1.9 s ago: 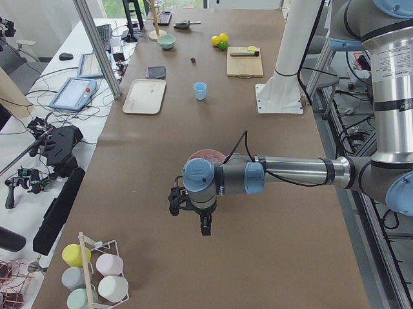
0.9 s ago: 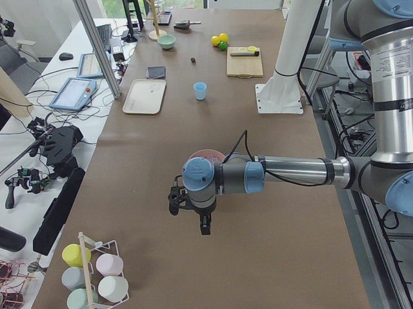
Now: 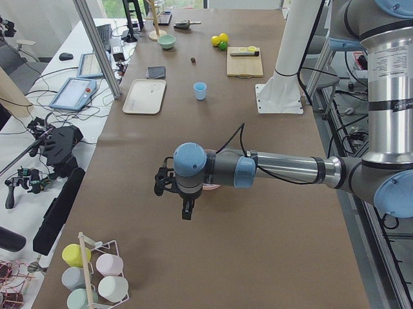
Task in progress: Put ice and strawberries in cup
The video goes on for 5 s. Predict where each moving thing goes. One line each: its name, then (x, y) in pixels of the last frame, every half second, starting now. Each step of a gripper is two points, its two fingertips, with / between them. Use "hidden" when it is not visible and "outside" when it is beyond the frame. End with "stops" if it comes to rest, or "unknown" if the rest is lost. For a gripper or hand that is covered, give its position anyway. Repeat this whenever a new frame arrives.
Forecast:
robot's left gripper: (189, 215)/(193, 192) (172, 193)/(182, 172) (178, 179)/(189, 159) (192, 175)/(200, 157) (200, 173)/(208, 157) (206, 174)/(215, 159) (208, 177)/(216, 163) (208, 180)/(216, 166) (209, 180)/(216, 168) (210, 178)/(215, 170) (211, 175)/(214, 171)

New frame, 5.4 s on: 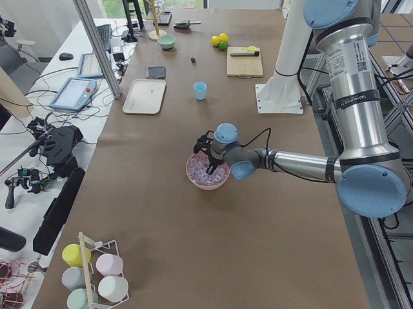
clear ice cube: (208, 174) (200, 166) (195, 146) (190, 121) (195, 109) (199, 96) (202, 87) (201, 87) hidden hidden hidden
robot's left gripper: (210, 173)/(213, 169) (204, 165)/(206, 160) (191, 142)/(193, 138) (191, 116)/(192, 112) (197, 101)/(198, 97) (201, 90)/(201, 86) (201, 85)/(200, 81) (199, 85)/(199, 81) (198, 86)/(198, 81) (199, 89)/(199, 75) (202, 91)/(203, 77)

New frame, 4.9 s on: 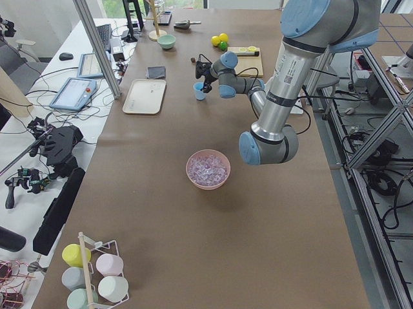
robot's left gripper: (201, 91)/(201, 76) (200, 100)/(202, 87) (193, 129)/(200, 117) (190, 152)/(199, 140) (195, 168)/(205, 155) (199, 175)/(209, 162) (198, 178)/(208, 166) (197, 179)/(208, 167) (198, 179)/(207, 168) stops

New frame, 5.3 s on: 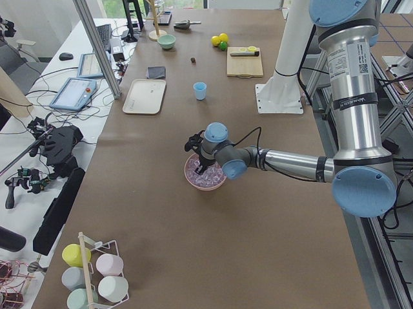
clear ice cube: (197, 174) (196, 171) (194, 169) (192, 160) (185, 137) (188, 116) (195, 96) (201, 87) hidden hidden hidden
robot's left gripper: (201, 174)/(205, 169) (201, 171)/(204, 168) (200, 169)/(203, 166) (197, 161)/(200, 157) (188, 135)/(190, 131) (186, 106)/(187, 102) (193, 90)/(193, 86) (201, 83)/(201, 80) (203, 85)/(203, 81) (200, 85)/(200, 82) (199, 87)/(199, 82)

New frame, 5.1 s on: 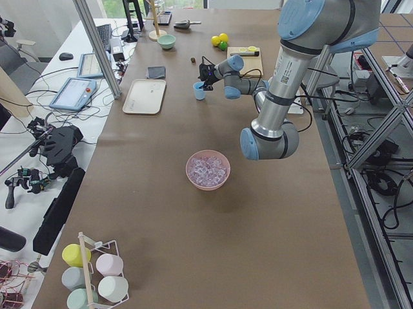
robot's left gripper: (200, 88)/(199, 80) (202, 88)/(201, 73) (200, 97)/(201, 84) (193, 124)/(199, 112) (192, 147)/(201, 135) (187, 158)/(200, 147) (185, 163)/(198, 153) (188, 163)/(199, 155) (191, 165)/(200, 156) stops

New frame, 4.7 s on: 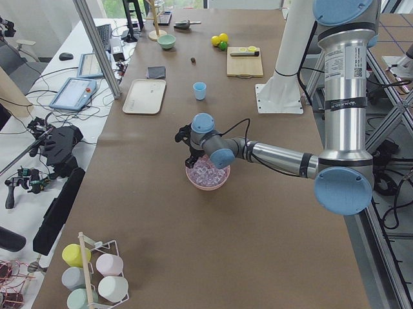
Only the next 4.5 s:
clear ice cube: (192, 167) (192, 167) (193, 167) (192, 161) (189, 151) (190, 136) (195, 114) (199, 95) (200, 90) (201, 85)
robot's left gripper: (191, 167)/(200, 158) (193, 167)/(202, 158) (197, 167)/(202, 162) (200, 165)/(202, 162) (198, 155)/(200, 152) (192, 128)/(194, 124) (193, 105)/(194, 101) (200, 91)/(200, 87) (202, 84)/(201, 81) (200, 84)/(199, 80)

